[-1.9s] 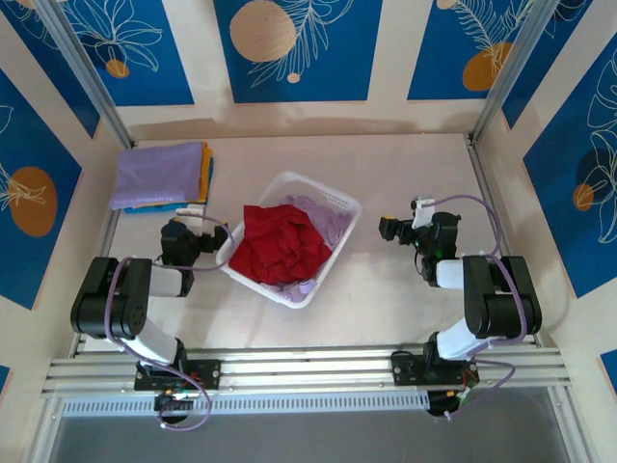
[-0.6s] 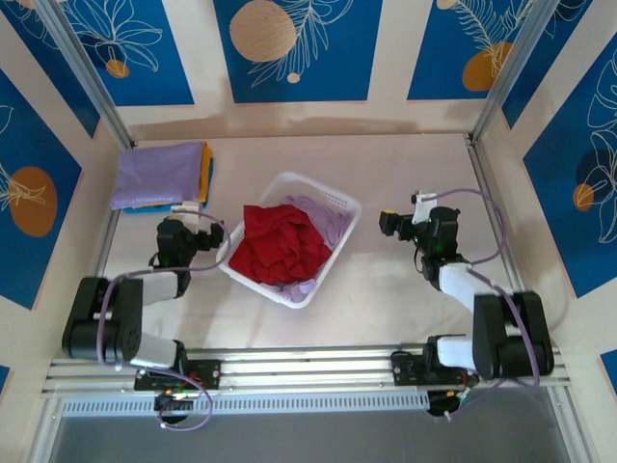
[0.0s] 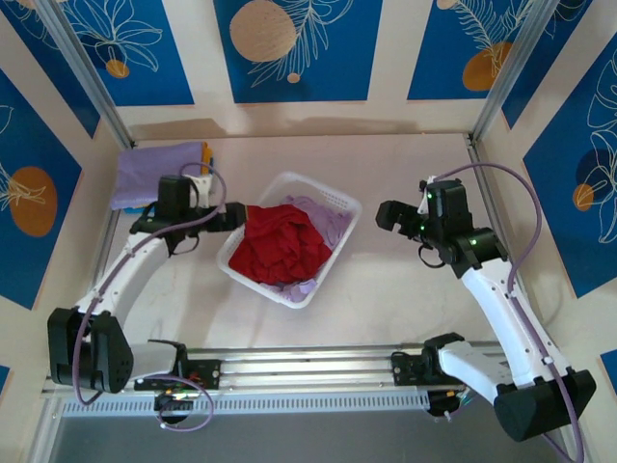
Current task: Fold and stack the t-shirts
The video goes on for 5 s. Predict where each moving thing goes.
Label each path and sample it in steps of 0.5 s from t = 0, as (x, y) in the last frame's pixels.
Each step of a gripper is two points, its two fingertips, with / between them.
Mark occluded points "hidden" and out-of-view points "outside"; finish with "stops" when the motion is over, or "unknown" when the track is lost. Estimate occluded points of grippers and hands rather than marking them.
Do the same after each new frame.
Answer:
white plastic laundry basket: (289, 239) (297, 241) (331, 237) (358, 232) (386, 226) (407, 216) (419, 199) (430, 183) (435, 178) stops
red t-shirt: (278, 245) (286, 248) (325, 247) (349, 241) (374, 236) (394, 226) (408, 209) (421, 191) (427, 187) stops
crumpled lavender t-shirt: (304, 241) (310, 244) (339, 238) (366, 233) (394, 229) (414, 219) (423, 202) (433, 185) (437, 180) stops
robot's left gripper: (214, 215)/(243, 212) (244, 254)/(271, 252) (289, 261)/(316, 259) (352, 243)/(379, 243) (319, 224)/(349, 227) (268, 250)/(299, 248) (257, 263)/(287, 258) (263, 261)/(293, 257) (274, 245)/(304, 240) (280, 244)/(308, 239) (281, 246)/(309, 241)
robot's right gripper: (384, 212)/(418, 222) (375, 238)/(407, 253) (390, 235)/(420, 255) (404, 231)/(432, 253) (394, 232)/(424, 252) (394, 239)/(423, 258) (409, 217)/(437, 235) (426, 189)/(452, 206) (437, 171)/(463, 188) (431, 176)/(448, 185) (426, 190)/(430, 192)

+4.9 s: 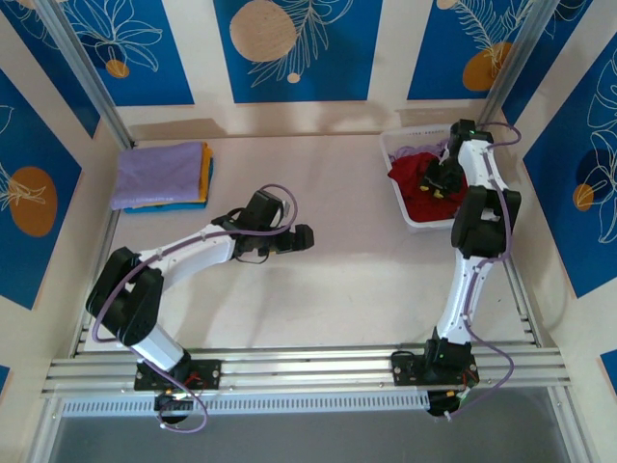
red t-shirt: (428, 186) (429, 184) (401, 177) (373, 169) (316, 229) (287, 272) (288, 272) (288, 272) (288, 272) (289, 270) (303, 236)
robot's left gripper: (281, 246)/(309, 241) (280, 245)/(308, 240) (270, 233)/(298, 227) (236, 238)/(264, 230) (229, 256)/(258, 247) (229, 264)/(258, 256) (258, 252)/(285, 252) (289, 237)/(307, 237) (302, 237)/(303, 237) (292, 215)/(293, 215) (234, 140)/(235, 140)
robot's right gripper: (424, 189)/(433, 194) (438, 178)/(438, 179) (451, 119)/(451, 119) (412, 58)/(413, 57) (301, 161)/(302, 161) (322, 198)/(341, 198) (334, 287)/(353, 291) (336, 293)/(353, 300) (331, 292)/(345, 299) (333, 288)/(334, 288) (391, 201)/(392, 201)

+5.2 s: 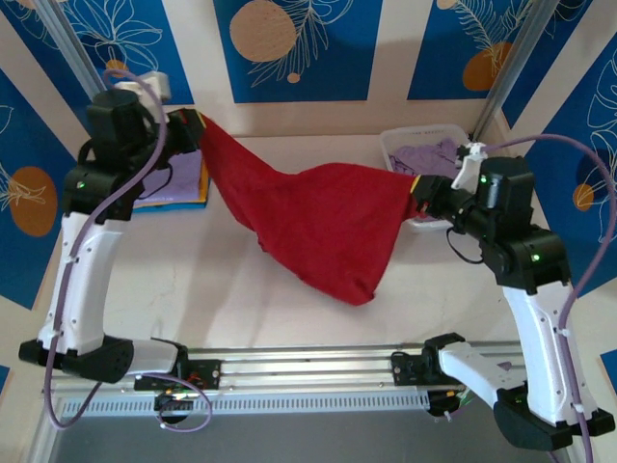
red t-shirt: (312, 214) (316, 208) (319, 202) (304, 219) (299, 236) (297, 245) stops
robot's left gripper: (198, 116)/(199, 116) (163, 71)/(164, 70) (119, 73)/(120, 73) (113, 47)/(113, 47) (217, 87)/(217, 87) (206, 113)/(228, 107) (182, 180)/(209, 174) (184, 264)/(209, 255) (185, 278)/(210, 268) (185, 283)/(209, 271) (185, 290)/(203, 279)
robot's right gripper: (417, 181)/(418, 182) (457, 141)/(457, 141) (518, 125)/(519, 125) (500, 124)/(501, 124) (399, 136)/(400, 136) (396, 133)/(416, 141) (397, 233)/(416, 246) (405, 294)/(416, 307) (411, 300)/(419, 312) (415, 305)/(416, 306) (425, 297)/(425, 298)

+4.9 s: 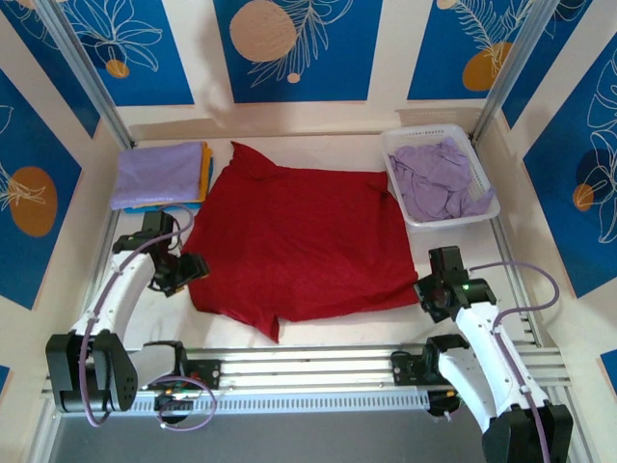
red t-shirt: (297, 243) (297, 243) (297, 243) (297, 244) (298, 245) (300, 240) (300, 231) stops
robot's left gripper: (183, 287)/(203, 275) (187, 301)/(197, 293) (194, 305)/(202, 298) (195, 299)/(196, 298) (192, 290)/(192, 290) (195, 269)/(195, 269) (195, 258)/(195, 257) (194, 248)/(195, 248) (187, 248)/(204, 237) (191, 280)/(207, 269) (201, 288)/(214, 278)
robot's right gripper: (424, 297)/(424, 298) (425, 297)/(425, 298) (425, 294)/(426, 295) (429, 299)/(429, 299) (426, 308)/(426, 309) (421, 294)/(422, 294) (423, 282)/(424, 282) (423, 274)/(423, 274) (417, 266)/(427, 281) (369, 287)/(383, 298) (284, 287)/(297, 294)

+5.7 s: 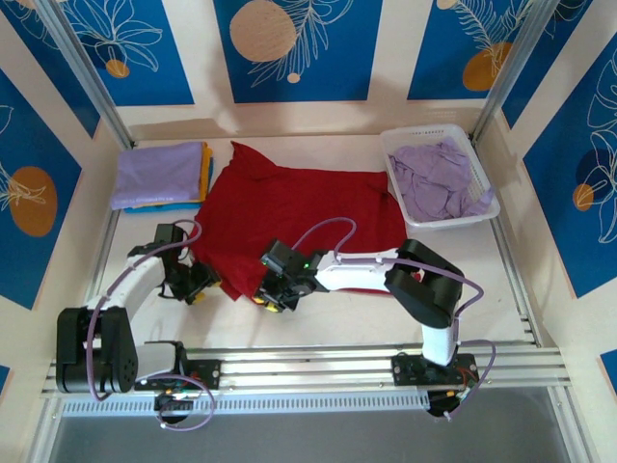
robot's left gripper: (205, 295)/(217, 285) (210, 296)/(220, 288) (225, 298)/(233, 293) (228, 300)/(234, 297) (232, 295)/(235, 293) (234, 283)/(234, 283) (227, 252)/(228, 252) (224, 225)/(225, 224) (233, 208)/(233, 208) (228, 189)/(238, 185) (220, 225)/(236, 218)
robot's right gripper: (259, 299)/(267, 304) (261, 292)/(262, 292) (268, 285)/(268, 285) (268, 284)/(269, 284) (269, 281)/(269, 281) (271, 280)/(272, 280) (277, 267)/(277, 267) (274, 245)/(274, 246) (280, 230)/(281, 230) (282, 205)/(295, 214) (289, 226)/(305, 233)

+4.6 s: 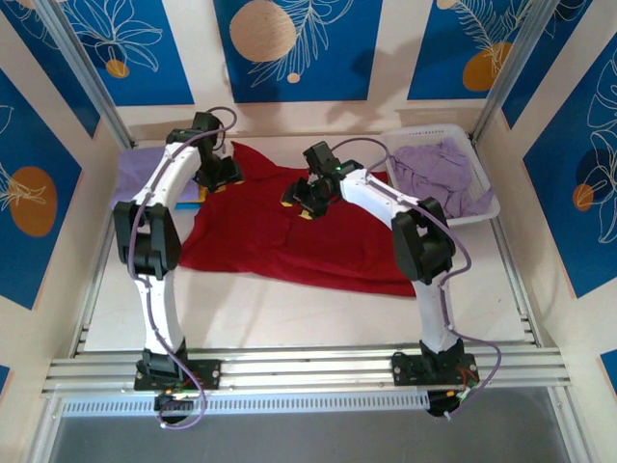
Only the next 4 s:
red t-shirt: (302, 223) (302, 223) (300, 225) (297, 232) (296, 240) (295, 241) (292, 246) (289, 251) (289, 251)
robot's left gripper: (225, 188)/(238, 183) (219, 237)/(236, 230) (216, 259)/(233, 252) (208, 282)/(227, 273) (201, 284)/(220, 275) (208, 276)/(227, 267) (200, 289)/(221, 279) (194, 271)/(216, 261) (213, 224)/(230, 215)
robot's right gripper: (285, 204)/(299, 213) (287, 240)/(303, 247) (285, 270)/(301, 275) (291, 290)/(308, 293) (321, 278)/(339, 284) (325, 285)/(342, 291) (315, 295)/(331, 300) (326, 286)/(343, 292) (342, 242)/(357, 249)

